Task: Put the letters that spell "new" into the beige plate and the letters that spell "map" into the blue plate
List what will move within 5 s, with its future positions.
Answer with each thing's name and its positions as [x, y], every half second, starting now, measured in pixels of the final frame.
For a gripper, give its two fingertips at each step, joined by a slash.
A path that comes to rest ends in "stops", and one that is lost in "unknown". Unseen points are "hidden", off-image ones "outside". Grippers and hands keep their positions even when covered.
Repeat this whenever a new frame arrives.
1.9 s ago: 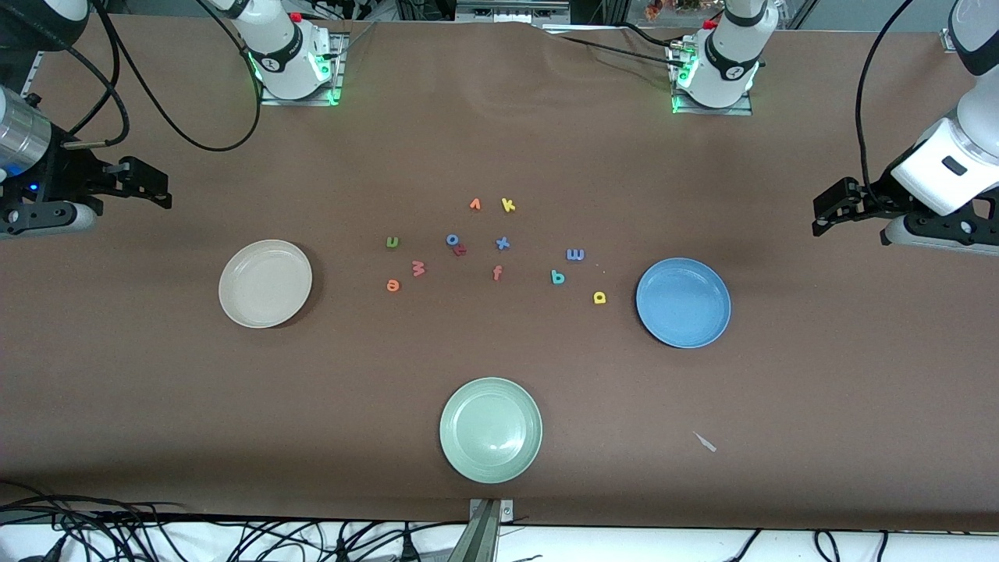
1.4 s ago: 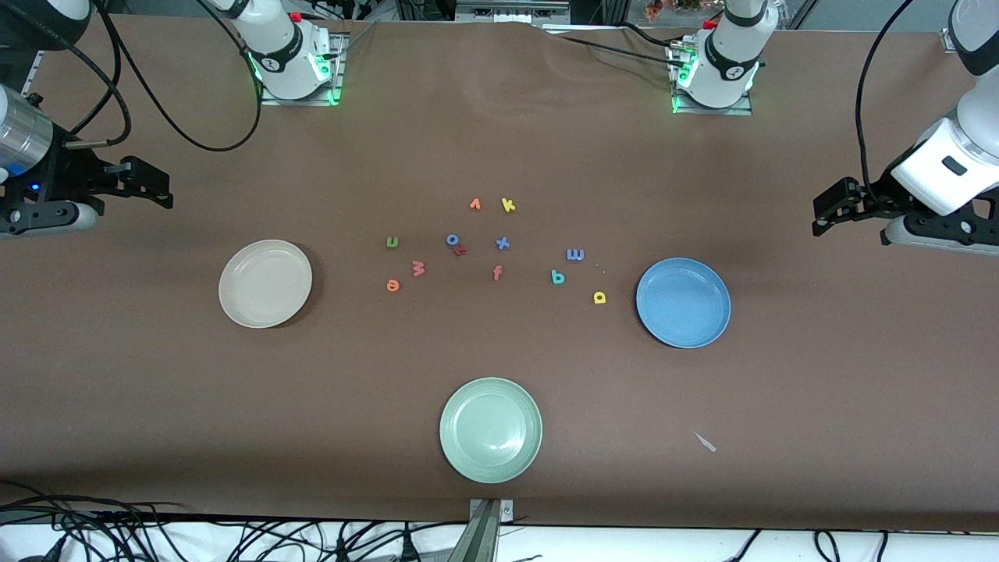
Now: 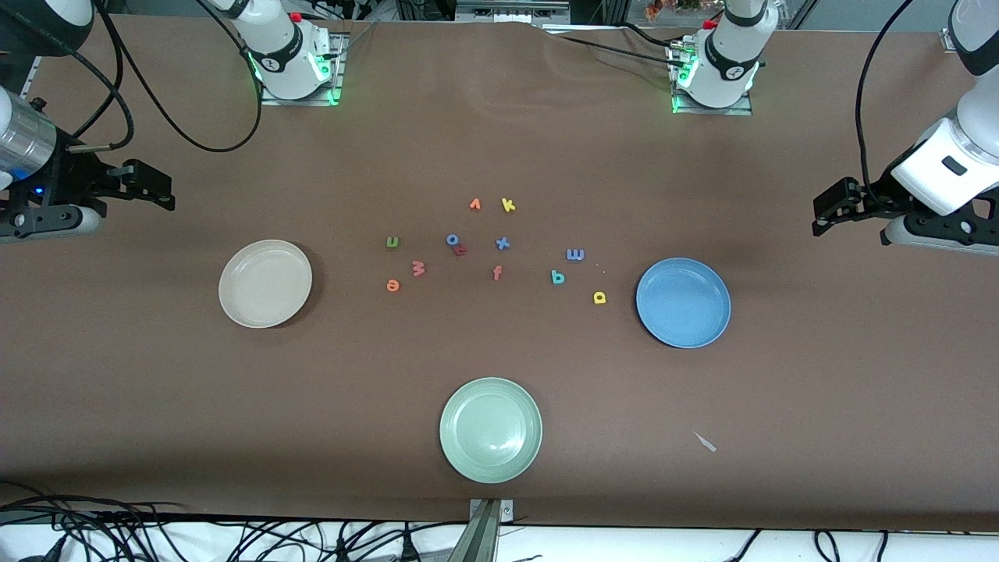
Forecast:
robot's left gripper: [816, 230]/[879, 239] [816, 230]/[879, 239] [816, 230]/[879, 239] [816, 230]/[879, 239] [816, 230]/[879, 239] [816, 230]/[879, 239] [817, 231]/[879, 239] [815, 232]/[877, 240] [819, 235]/[881, 242] [812, 235]/[873, 243] [787, 235]/[847, 245]
robot's right gripper: [105, 209]/[167, 202] [106, 209]/[168, 203] [106, 209]/[168, 203] [106, 209]/[168, 203] [107, 209]/[168, 203] [111, 209]/[173, 203] [111, 209]/[173, 203] [118, 210]/[179, 203] [155, 227]/[213, 218] [243, 234]/[296, 228] [323, 230]/[369, 228]

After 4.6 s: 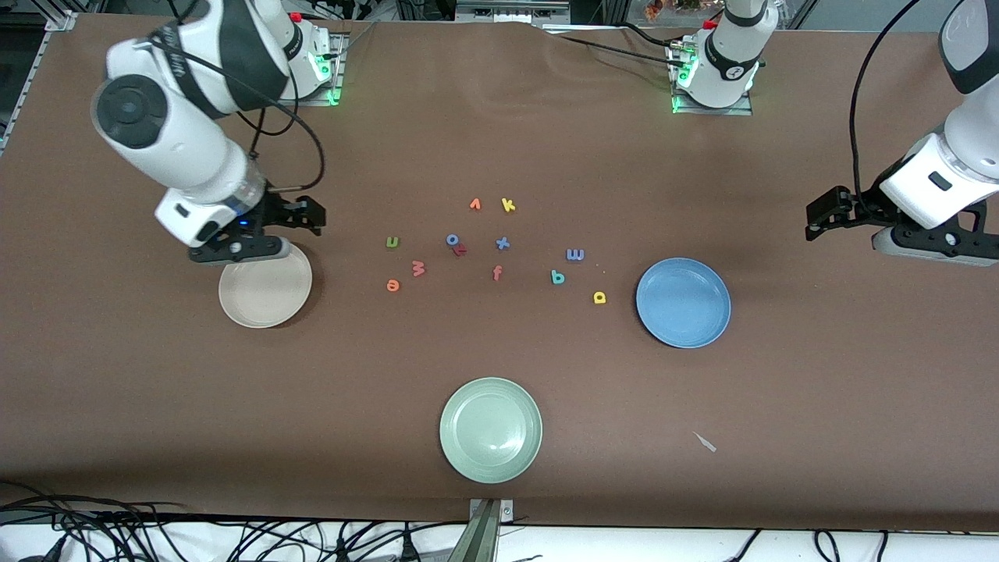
robot's left gripper: [809, 235]/[870, 243] [773, 235]/[832, 246] [716, 248]/[770, 258] [644, 262]/[692, 274] [597, 284]/[642, 289] [584, 296]/[620, 301] [588, 299]/[619, 305] [591, 300]/[610, 303] [600, 305]/[612, 307] [668, 309]/[681, 314] [676, 305]/[695, 312]
robot's right gripper: [262, 234]/[314, 229] [335, 226]/[380, 225] [359, 228]/[400, 228] [364, 232]/[404, 231] [368, 232]/[407, 232] [369, 231]/[407, 230] [373, 232]/[409, 231] [376, 233]/[407, 232] [378, 234]/[405, 233] stops

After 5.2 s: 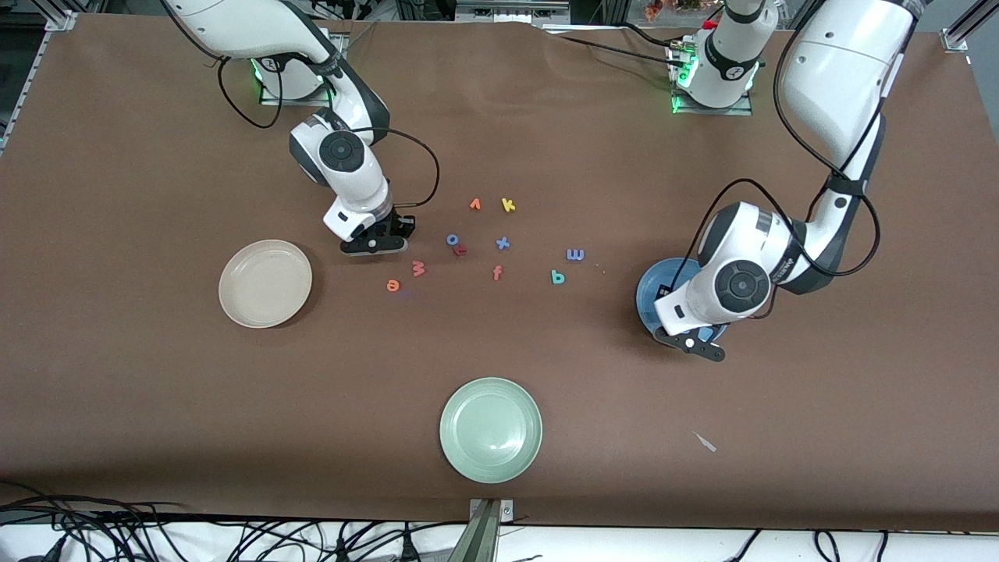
robot's left gripper: [668, 303]/[696, 314] [606, 270]/[645, 291] [584, 246]/[612, 278] [579, 244]/[595, 279] [565, 237]/[576, 273] [571, 240]/[578, 273] [577, 252]/[578, 266] [588, 258]/[589, 268] [668, 282]/[670, 294] [688, 288]/[693, 312] [663, 278]/[684, 316]
robot's right gripper: [384, 241]/[398, 240] [377, 247]/[388, 246] [321, 261]/[333, 260] [255, 267]/[268, 263] [276, 267]/[298, 261] [341, 277]/[367, 271] [384, 284]/[410, 278] [389, 287]/[414, 280] [376, 293]/[400, 284] [379, 291]/[402, 283] [386, 291]/[397, 287]

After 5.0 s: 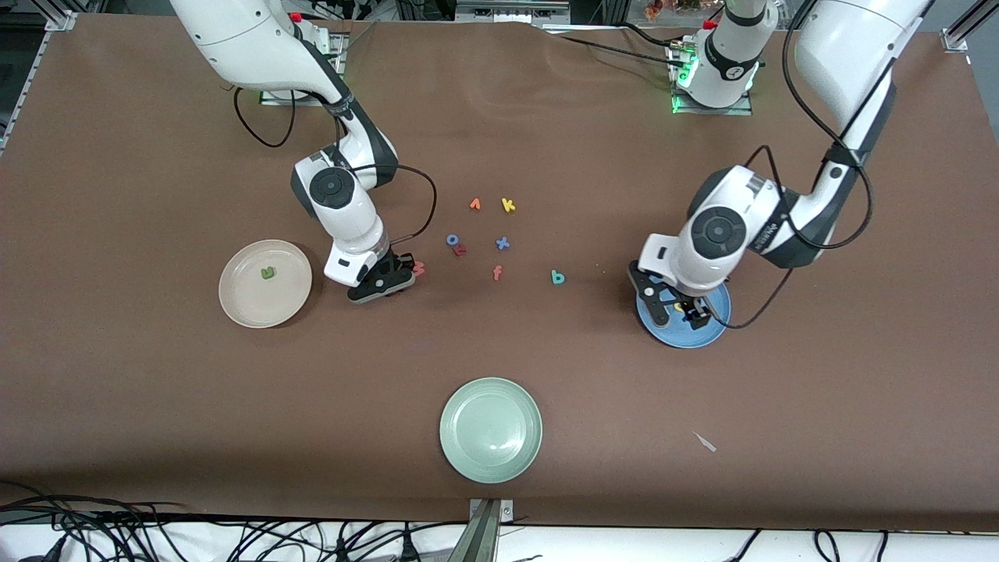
robot's left gripper: [667, 279]/[687, 317] [581, 253]/[616, 277] [537, 245]/[577, 249] [525, 243]/[555, 242] [542, 269]/[572, 267] [545, 274]/[570, 272] [552, 277]/[564, 276] [579, 289]/[592, 289] [644, 292]/[657, 294] [690, 285]/[703, 289] [684, 278]/[711, 286]
robot's right gripper: [386, 291]/[397, 287] [356, 296]/[368, 291] [276, 283]/[289, 278] [261, 269]/[290, 259] [315, 264]/[345, 255] [379, 264]/[408, 258] [398, 267]/[427, 261] [407, 266]/[434, 261] [415, 268]/[426, 265] [352, 279]/[363, 276] [262, 269]/[274, 264]

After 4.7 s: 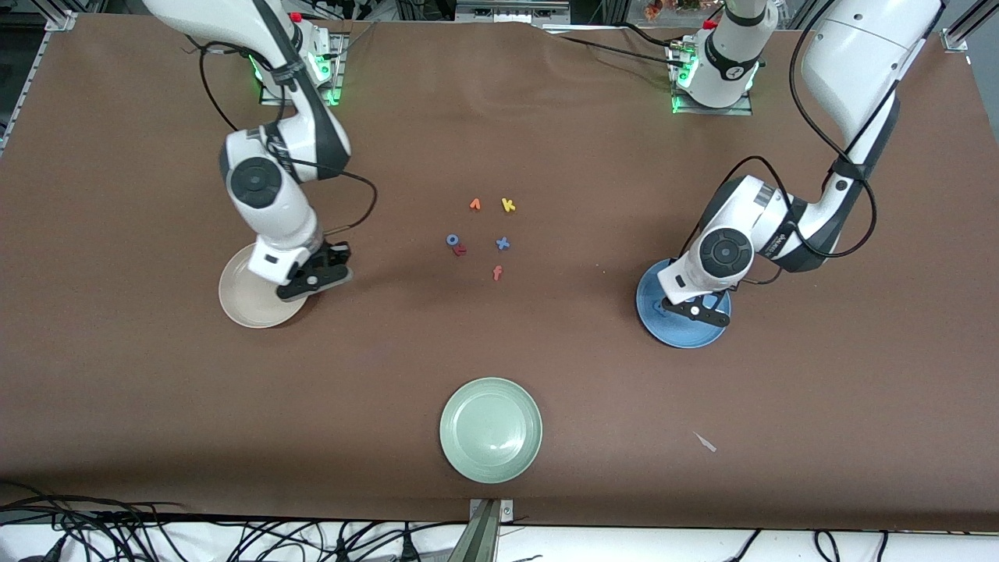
robot's left gripper: [691, 278]/[704, 281] [681, 285]/[721, 296] [708, 296]/[766, 306] [758, 280]/[820, 281] [767, 255]/[829, 254] [778, 231]/[838, 228] [779, 220]/[839, 217] [777, 212]/[836, 209] stops
robot's right gripper: [321, 278]/[333, 274] [251, 267]/[263, 262] [248, 272]/[271, 262] [245, 275]/[272, 265] [243, 257]/[279, 248] [200, 223]/[250, 212] [155, 223]/[217, 212] [116, 225]/[178, 218] [106, 219]/[169, 213] stops

